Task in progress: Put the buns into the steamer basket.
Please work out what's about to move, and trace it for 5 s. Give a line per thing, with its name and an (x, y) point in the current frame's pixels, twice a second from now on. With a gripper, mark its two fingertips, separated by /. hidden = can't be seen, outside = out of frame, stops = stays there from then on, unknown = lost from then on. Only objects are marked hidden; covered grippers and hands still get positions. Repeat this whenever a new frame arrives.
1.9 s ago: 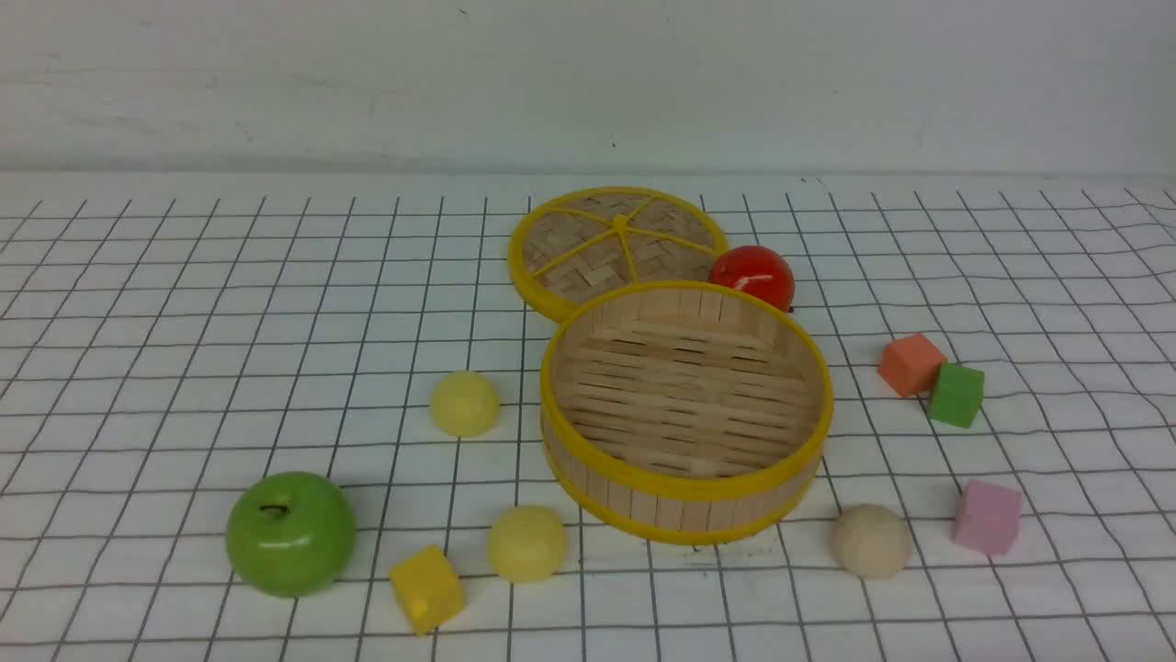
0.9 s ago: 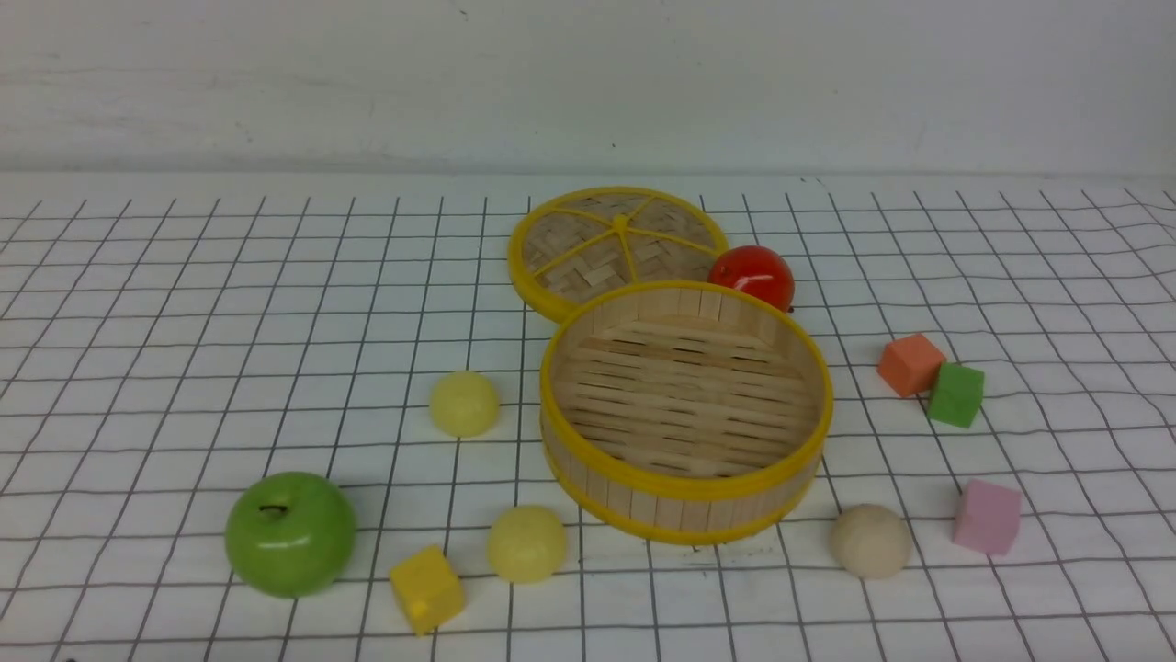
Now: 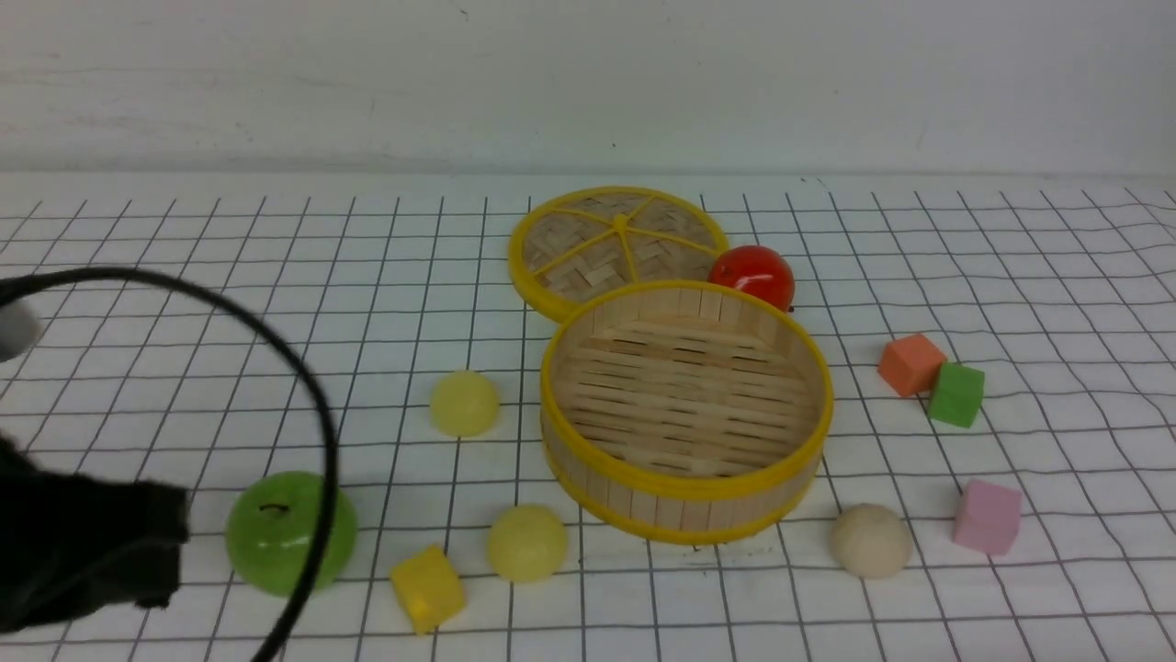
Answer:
yellow bun: (527, 544) (527, 544) (527, 544) (527, 544) (527, 544) (513, 553) (661, 384) (667, 430) stops
robot's left gripper: (148, 579)/(151, 578) (519, 536)/(520, 536) (519, 523)/(559, 539) (513, 504)/(552, 515) (517, 520)/(554, 532) (522, 527)/(522, 527) (668, 361)/(669, 361) (648, 369)/(705, 387) (444, 359)/(489, 368) (448, 362)/(486, 375) (453, 379)/(490, 392)

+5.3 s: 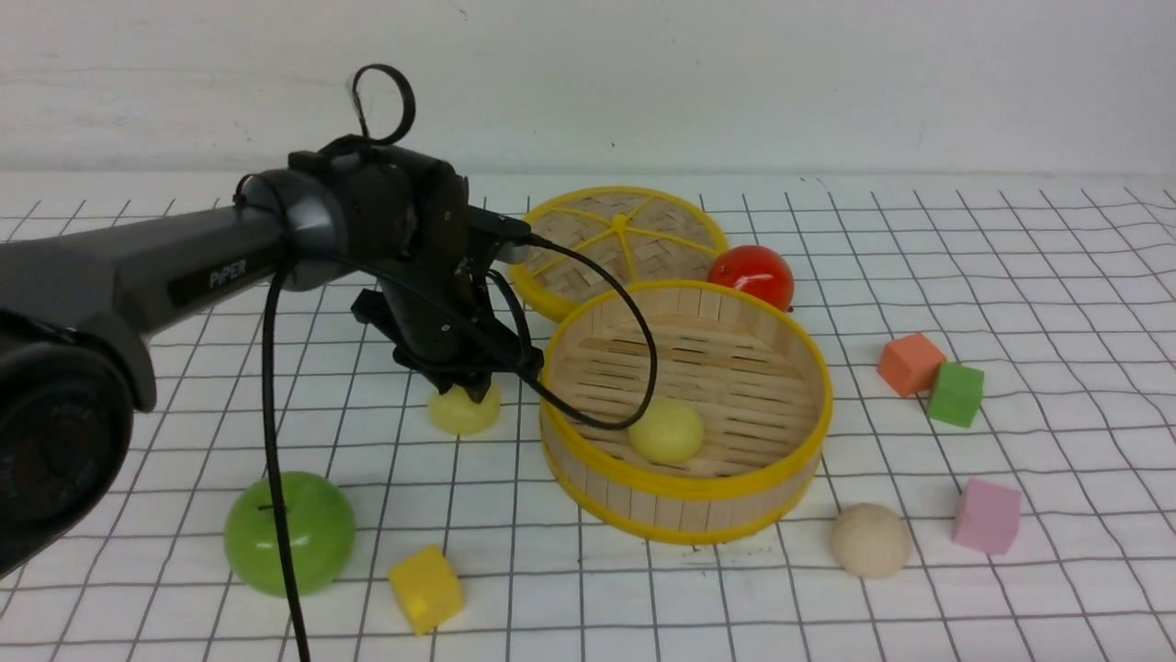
yellow bun: (465, 403) (474, 344) (614, 348) (637, 359) stops
robot's left gripper: (456, 383)/(484, 394) (482, 323)/(482, 323) (647, 318)/(650, 320) (596, 289)/(666, 310) (498, 205)/(500, 205) (287, 530)/(287, 530) (277, 585)/(277, 585) stops
robot's right gripper: outside outside outside outside outside outside outside (931, 520)/(947, 519) (857, 509)/(917, 508) (851, 511)/(902, 510) (852, 513)/(896, 507)

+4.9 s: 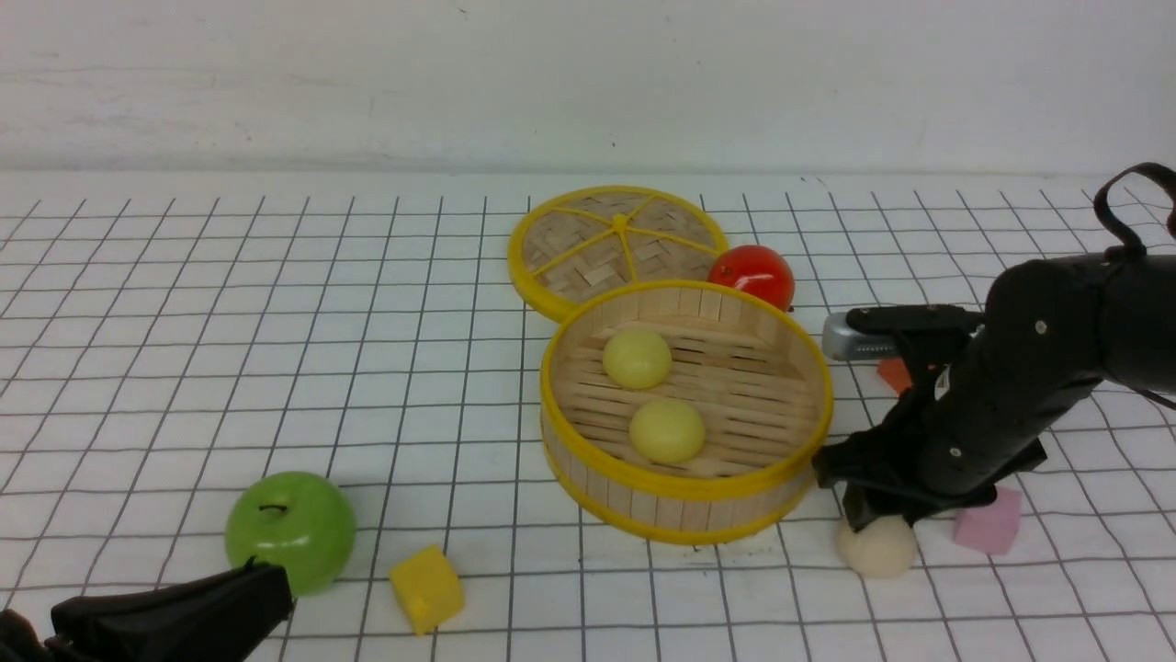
beige bun: (878, 542) (895, 542) (809, 399) (753, 388) stops
robot's left gripper: (276, 590)/(279, 591) (275, 589)/(280, 591) (275, 589)/(280, 591) (275, 589)/(280, 591) (275, 589)/(280, 591) (275, 589)/(280, 591) (275, 593)/(280, 596) (274, 597)/(281, 600) (275, 599)/(283, 603) (273, 597)/(284, 602) (40, 539)/(40, 539)
robot's right gripper: (847, 513)/(898, 507) (884, 512)/(889, 512) (788, 329)/(796, 327) (729, 369)/(786, 352) (971, 354)/(996, 351) outside outside outside stops

